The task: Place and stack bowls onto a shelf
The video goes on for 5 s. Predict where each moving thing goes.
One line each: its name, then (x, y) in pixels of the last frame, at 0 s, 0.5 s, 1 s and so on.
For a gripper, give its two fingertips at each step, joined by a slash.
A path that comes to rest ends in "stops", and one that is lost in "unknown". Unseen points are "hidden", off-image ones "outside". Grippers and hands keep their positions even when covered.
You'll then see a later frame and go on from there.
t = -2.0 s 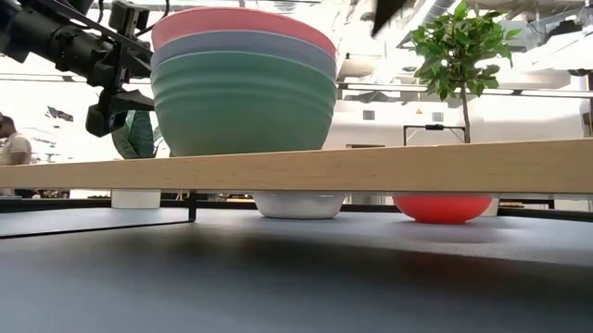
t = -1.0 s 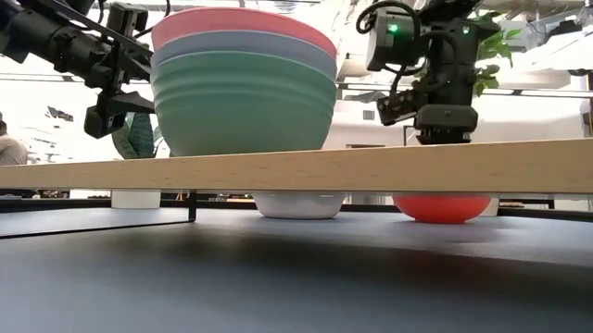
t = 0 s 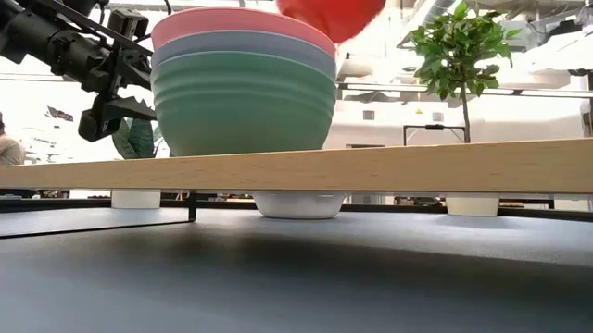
red plastic bowl: (331, 4) (297, 2) (263, 0) (261, 7) (259, 14) (252, 20) (245, 27) (245, 27) (246, 31) (246, 35) (246, 38)
robot's right gripper: outside outside outside (313, 24)/(312, 24) (313, 26)/(305, 27) (316, 30)/(288, 33) outside (300, 10)/(299, 10) (289, 12)/(289, 12) (277, 27)/(277, 27) (264, 6)/(264, 6)

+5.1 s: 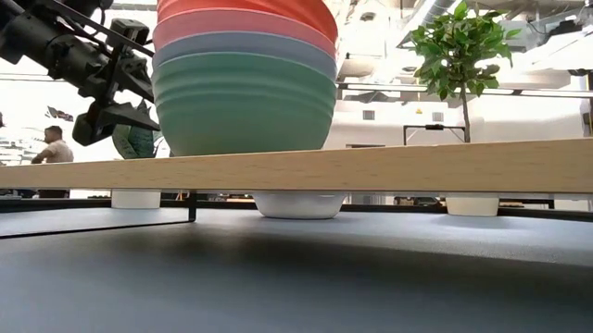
robot's right gripper: (258, 3)/(257, 3) outside outside outside outside (175, 32)/(174, 32) outside (287, 23)/(286, 23) (278, 69)/(278, 69) (324, 26)/(325, 28) (343, 125)/(334, 122)

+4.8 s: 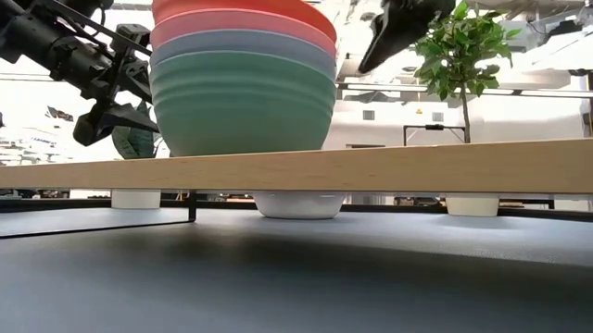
blue-patterned wavy bowl: hidden hidden hidden hidden hidden hidden (293, 98) (349, 26) (443, 31) (476, 74) (477, 80)
robot's right gripper: (359, 85)/(354, 86) (325, 176)/(316, 170) (312, 193)/(305, 187) (307, 187)/(304, 184) (307, 186)/(305, 184) (298, 157)/(296, 156) (301, 89)/(301, 89) outside outside (517, 25)/(515, 25) (552, 61)/(550, 62)

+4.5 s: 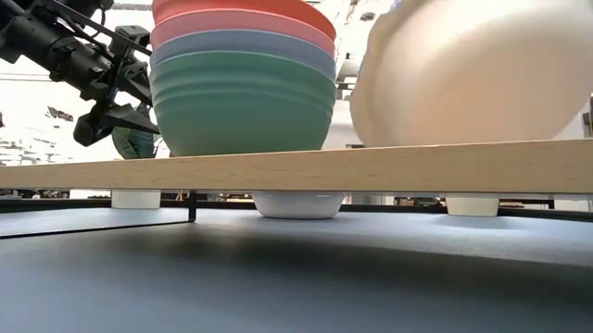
blue-patterned wavy bowl: (476, 74) (477, 80) (479, 85) (480, 91) (479, 89) stops
robot's right gripper: (517, 25)/(515, 25) (552, 61)/(550, 62) (577, 52)/(548, 60) outside outside (362, 30)/(353, 35) (324, 133)/(316, 132) (314, 162)/(306, 159) (310, 169)/(302, 165) stops

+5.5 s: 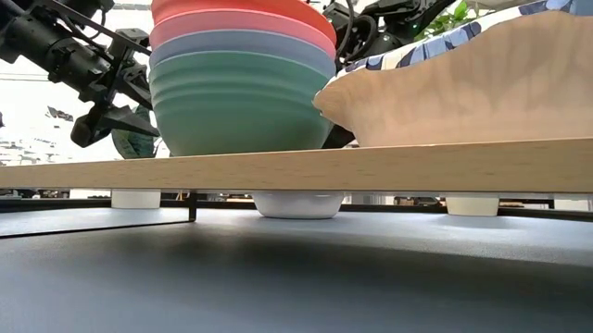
blue-patterned wavy bowl: hidden hidden hidden hidden hidden hidden hidden hidden (382, 1) (453, 8) (466, 34)
robot's right gripper: (310, 169)/(303, 165) (312, 175)/(306, 172) (316, 184)/(310, 181) (316, 185)/(309, 181) (321, 193)/(316, 190) (319, 192)/(319, 192) (309, 155)/(308, 155) (324, 54)/(324, 54) outside outside outside

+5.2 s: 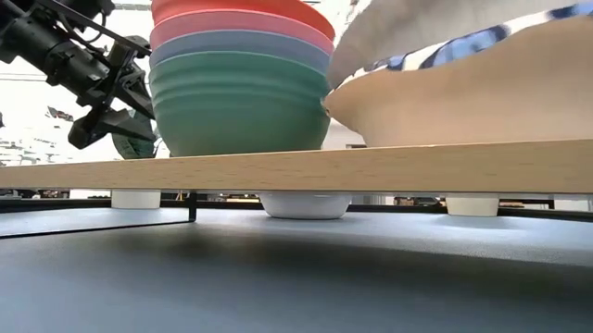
blue-patterned wavy bowl: (471, 44) (475, 51) (479, 58) (482, 63) stops
robot's left gripper: (157, 137)/(166, 123) (156, 138)/(165, 125) (155, 138)/(164, 124) (155, 139)/(163, 125) (147, 147)/(156, 134) stops
robot's right gripper: outside/(589, 47) outside/(559, 28) outside (375, 41)/(364, 44) (324, 151)/(314, 150) (323, 188)/(313, 186) (318, 186)/(309, 183) (318, 186)/(310, 183) (317, 196)/(308, 194) (316, 197)/(310, 195) (313, 196)/(313, 196)

